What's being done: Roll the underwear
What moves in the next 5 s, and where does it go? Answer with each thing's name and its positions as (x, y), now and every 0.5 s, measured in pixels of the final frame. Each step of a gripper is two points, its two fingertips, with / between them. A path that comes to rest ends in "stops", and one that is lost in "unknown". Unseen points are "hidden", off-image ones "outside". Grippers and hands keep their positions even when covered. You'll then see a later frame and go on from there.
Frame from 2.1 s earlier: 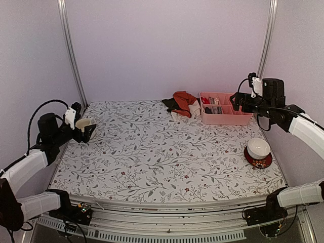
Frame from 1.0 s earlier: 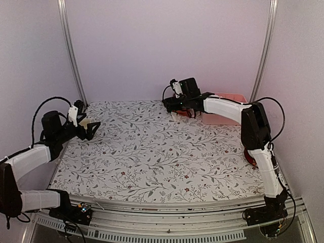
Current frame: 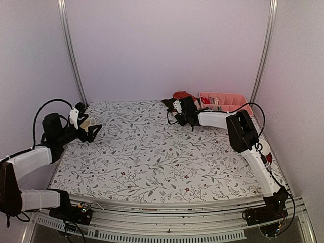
red underwear with cream waistband: (185, 104) (185, 104) (173, 98) (153, 109) (148, 144) (161, 156) (164, 160) (170, 164) (176, 169) stops
robot's left gripper: (89, 116)/(102, 126) (89, 117)/(102, 126) (89, 117)/(102, 126) (93, 119)/(104, 132) (94, 121)/(104, 137) (98, 124)/(108, 139) (103, 129)/(111, 145) (104, 129)/(111, 146) (107, 127)/(114, 144) (126, 128)/(129, 144) (126, 133)/(127, 150)
robot's right gripper: (180, 117)/(188, 110) (182, 104)/(182, 104) (177, 67)/(178, 67) (141, 78)/(141, 78) (150, 108)/(150, 108) (171, 133)/(183, 127) (175, 159)/(188, 151) (181, 168)/(194, 159) (191, 175)/(207, 164) (174, 131)/(186, 123) (184, 136)/(190, 128)

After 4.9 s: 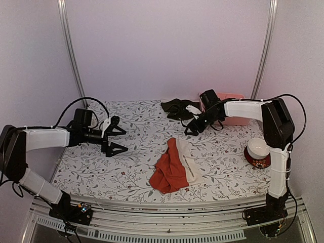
robot's left gripper: (126, 133)/(128, 149) (125, 134)/(127, 151) (125, 133)/(127, 151) (125, 132)/(127, 149) (124, 133)/(127, 150) (139, 143)/(140, 164) (152, 137)/(154, 158) (172, 136)/(172, 155) (173, 147)/(172, 161) (175, 146)/(174, 159) (178, 150)/(177, 160)
robot's right gripper: (185, 133)/(192, 126) (181, 143)/(185, 135) (181, 142)/(182, 141) (178, 134)/(178, 133) (162, 154)/(163, 153) (192, 164)/(192, 164) (207, 151)/(208, 151) stops

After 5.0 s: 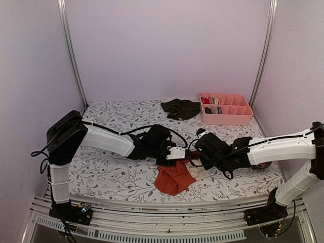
red underwear with cream waistband: (180, 170) (180, 170) (179, 169) (172, 162) (157, 161) (146, 176) (160, 162) (165, 149) (165, 148) (167, 150) (168, 151)
robot's left gripper: (178, 151)/(177, 160) (180, 151)/(180, 158) (178, 152)/(178, 152) (163, 125)/(163, 125) (138, 121)/(138, 121) (117, 139)/(117, 139) (134, 133)/(134, 133) (142, 123)/(142, 123) (150, 127)/(150, 127) (157, 134)/(157, 135) (162, 142)/(162, 142)
robot's right gripper: (207, 152)/(207, 152) (205, 153)/(206, 153) (203, 154)/(204, 153) (184, 129)/(185, 128) (180, 127)/(180, 126) (158, 147)/(159, 147) (170, 119)/(171, 119) (175, 108)/(176, 108) (179, 115)/(180, 115) (181, 116)/(181, 116) (186, 118)/(186, 118)

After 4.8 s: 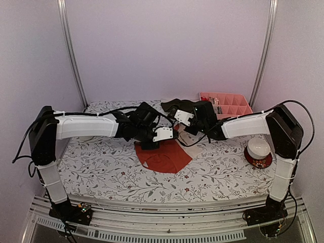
robot's left gripper: (160, 141)/(160, 141) (166, 146)/(166, 146) (169, 153)/(169, 153) (167, 158)/(167, 163) (150, 153)/(149, 167) (143, 152)/(142, 162) (145, 148)/(145, 156) (142, 150)/(143, 157) (142, 150)/(143, 156) (142, 152)/(143, 156) (142, 154)/(142, 156)
robot's right gripper: (186, 118)/(186, 118) (188, 122)/(189, 121) (192, 126)/(192, 126) (197, 131)/(197, 131) (198, 139)/(200, 130) (183, 137)/(190, 123) (182, 151)/(191, 142) (185, 156)/(193, 151) (181, 158)/(188, 153) (182, 156)/(185, 154) (182, 156)/(182, 155)

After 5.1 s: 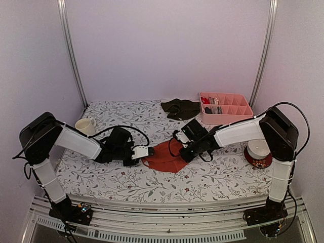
robot's left gripper: (142, 154)/(142, 156) (142, 154)/(142, 155) (141, 154)/(141, 154) (140, 154)/(140, 154) (139, 153)/(139, 153) (138, 152)/(138, 152) (137, 153)/(137, 153) (137, 149)/(137, 154) (139, 151)/(140, 156) (141, 153)/(141, 157) (141, 156)/(141, 156)
robot's right gripper: (181, 156)/(183, 155) (180, 157)/(182, 156) (179, 154)/(180, 154) (179, 155)/(180, 155) (176, 157)/(176, 156) (177, 160)/(178, 159) (178, 162)/(178, 162) stops

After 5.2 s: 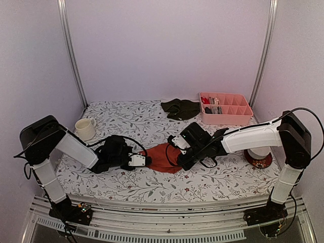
red underwear with cream waistband: (169, 157) (169, 158) (170, 159) (170, 159) (170, 159) (170, 159) (170, 158) (167, 155) (159, 153) (151, 152) (151, 152)
robot's left gripper: (141, 156)/(141, 156) (138, 152)/(138, 152) (137, 154)/(137, 154) (135, 156)/(135, 158) (132, 128)/(134, 149) (137, 135)/(141, 154) (137, 138)/(141, 156) (135, 134)/(139, 152) (121, 127)/(126, 144) (115, 115)/(123, 132) (136, 133)/(140, 153)
robot's right gripper: (177, 163)/(178, 163) (174, 166)/(175, 166) (173, 172)/(173, 172) (169, 178)/(176, 169) (180, 139)/(193, 132) (183, 146)/(198, 138) (187, 147)/(202, 139) (188, 145)/(204, 137) (175, 147)/(191, 133) (174, 167)/(180, 153) (178, 166)/(182, 154)

